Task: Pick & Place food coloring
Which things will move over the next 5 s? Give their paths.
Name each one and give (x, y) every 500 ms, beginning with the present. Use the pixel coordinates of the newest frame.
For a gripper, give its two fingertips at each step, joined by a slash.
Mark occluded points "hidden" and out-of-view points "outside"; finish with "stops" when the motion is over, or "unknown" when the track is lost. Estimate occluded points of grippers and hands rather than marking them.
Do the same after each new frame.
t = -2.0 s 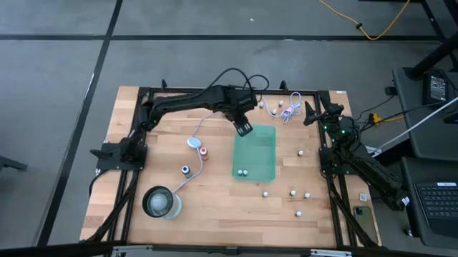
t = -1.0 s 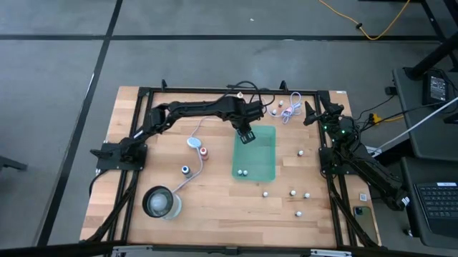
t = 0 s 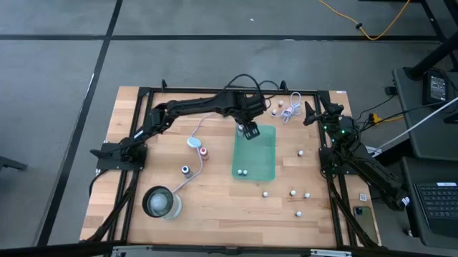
robot's left gripper: (248, 118)/(252, 126) (243, 115)/(247, 126) (234, 100)/(241, 115) (215, 110)/(223, 124) (196, 138)/(206, 149) (188, 151)/(200, 161) (181, 162)/(194, 171) (180, 165)/(192, 174) (184, 167)/(189, 171) (183, 166)/(187, 169) (174, 152)/(177, 156)

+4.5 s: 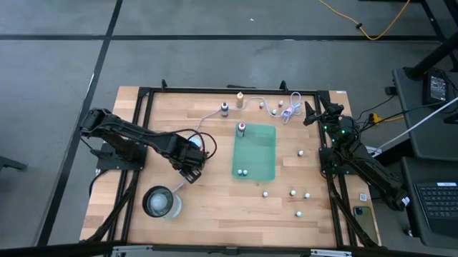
robot's left gripper: (183, 166)/(187, 169) (174, 152)/(177, 156) (183, 130)/(186, 134) (215, 123)/(217, 127) (235, 128)/(237, 133) (236, 132)/(238, 137) (238, 132)/(239, 137) (238, 133)/(240, 141) (239, 130)/(241, 138) (234, 134)/(238, 143) (211, 140)/(218, 152)

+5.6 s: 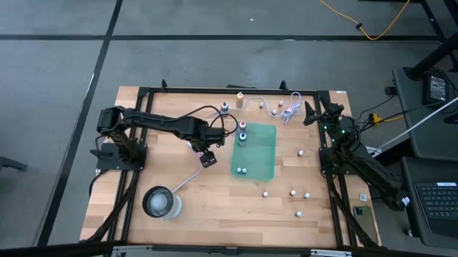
red food coloring bottle: (204, 153) hidden hidden hidden hidden hidden hidden hidden hidden hidden (240, 150)
robot's left gripper: (202, 145)/(208, 157) (202, 147)/(207, 156) (203, 147)/(205, 151) (205, 143)/(207, 147) (218, 139)/(220, 144) (236, 138)/(237, 143) (240, 139)/(241, 145) (240, 140)/(241, 145) (239, 142)/(240, 149) (240, 135)/(241, 143) (229, 108)/(235, 121)

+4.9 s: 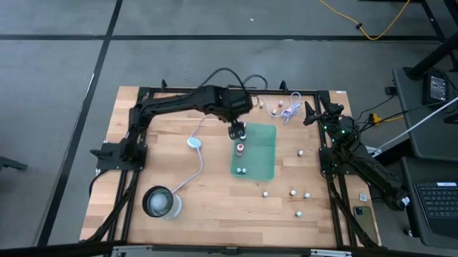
robot's left gripper: (234, 112)/(239, 125) (219, 96)/(227, 107) (221, 94)/(229, 103) (222, 101)/(230, 110) (223, 103)/(230, 111) (224, 103)/(227, 108) (221, 103)/(224, 107) (213, 112)/(216, 117) (213, 138)/(214, 143) (227, 143)/(228, 149) (238, 150)/(239, 155)

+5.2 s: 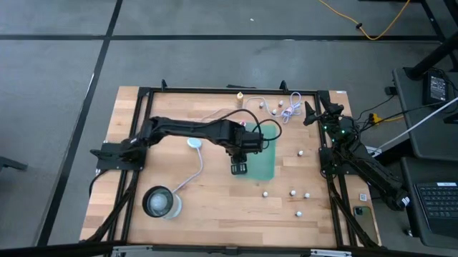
robot's left gripper: (241, 151)/(241, 157) (242, 151)/(243, 157) (242, 147)/(243, 152) (242, 145)/(243, 154) (244, 140)/(246, 150) (225, 112)/(230, 126) (213, 92)/(222, 103) (227, 90)/(236, 100) (235, 89)/(244, 97) (237, 91)/(244, 100) (239, 92)/(246, 101)

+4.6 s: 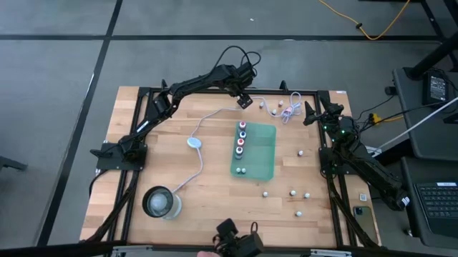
robot's left gripper: (237, 91)/(244, 100) (238, 93)/(245, 102) (239, 94)/(244, 99) (236, 96)/(239, 100) (228, 94)/(231, 98) (204, 113)/(206, 117) (205, 137)/(206, 143) (227, 145)/(227, 151) (239, 154)/(240, 160) (243, 154)/(244, 159) (244, 153)/(245, 158)

